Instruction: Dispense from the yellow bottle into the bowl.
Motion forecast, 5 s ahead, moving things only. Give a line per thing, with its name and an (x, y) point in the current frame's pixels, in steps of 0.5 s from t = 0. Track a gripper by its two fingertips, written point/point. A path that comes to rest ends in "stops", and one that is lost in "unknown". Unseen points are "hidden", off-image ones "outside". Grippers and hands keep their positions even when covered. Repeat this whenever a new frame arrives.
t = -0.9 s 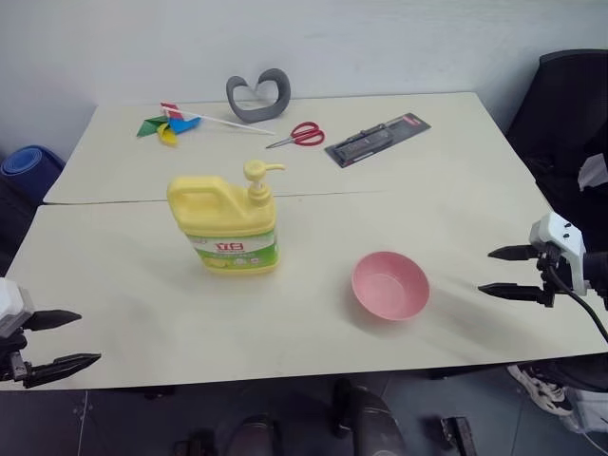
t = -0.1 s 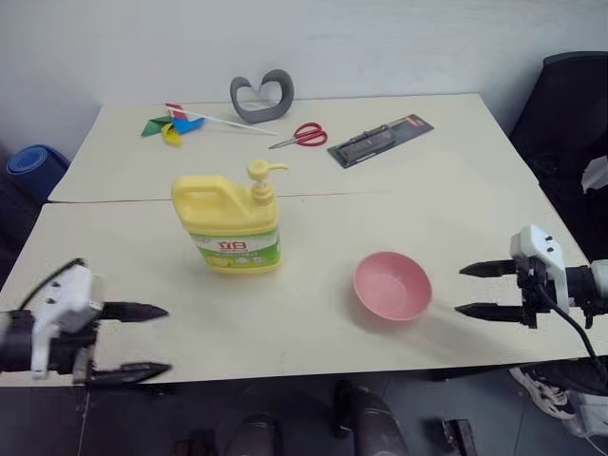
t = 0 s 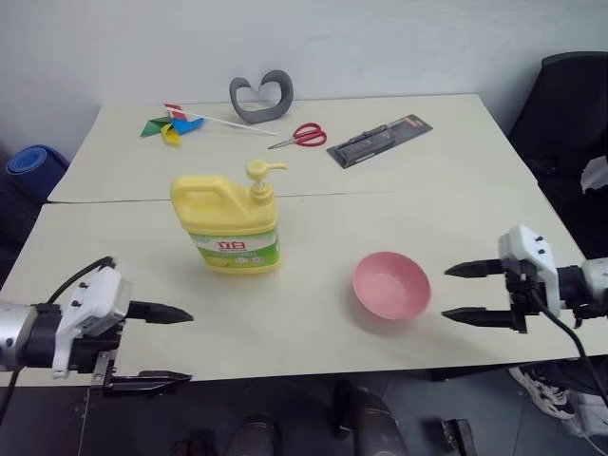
pink bowl: (391, 286) (391, 286) (391, 286) (386, 283) (378, 268) (318, 181) (308, 165) (299, 155) stops
left gripper: (194, 318)/(192, 377) (228, 294)/(226, 353) (237, 284)/(237, 343) (238, 277)/(240, 335) (237, 237)/(241, 298) (255, 142)/(257, 154) (258, 147)/(259, 154) (259, 154)/(259, 159) stops
right gripper: (444, 273)/(441, 313) (391, 288)/(380, 330) (372, 297)/(363, 321) (367, 302)/(363, 311) (365, 289)/(362, 294) (322, 207)/(319, 216) (320, 192)/(319, 200) (317, 182)/(317, 191) stops

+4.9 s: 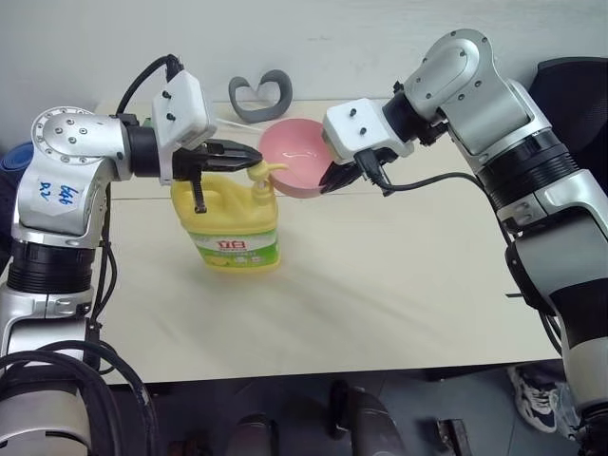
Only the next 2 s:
pink bowl: (296, 159) (299, 160) (296, 164) (298, 163) (309, 177)
left gripper: (263, 155)/(262, 159) (266, 157)/(265, 161) (263, 165)/(262, 169) (271, 156)/(271, 161) (152, 25)/(150, 34)
right gripper: (319, 184)/(320, 193) (319, 185)/(320, 194) (316, 189)/(318, 198) (315, 189)/(317, 198) (327, 200)/(327, 210)

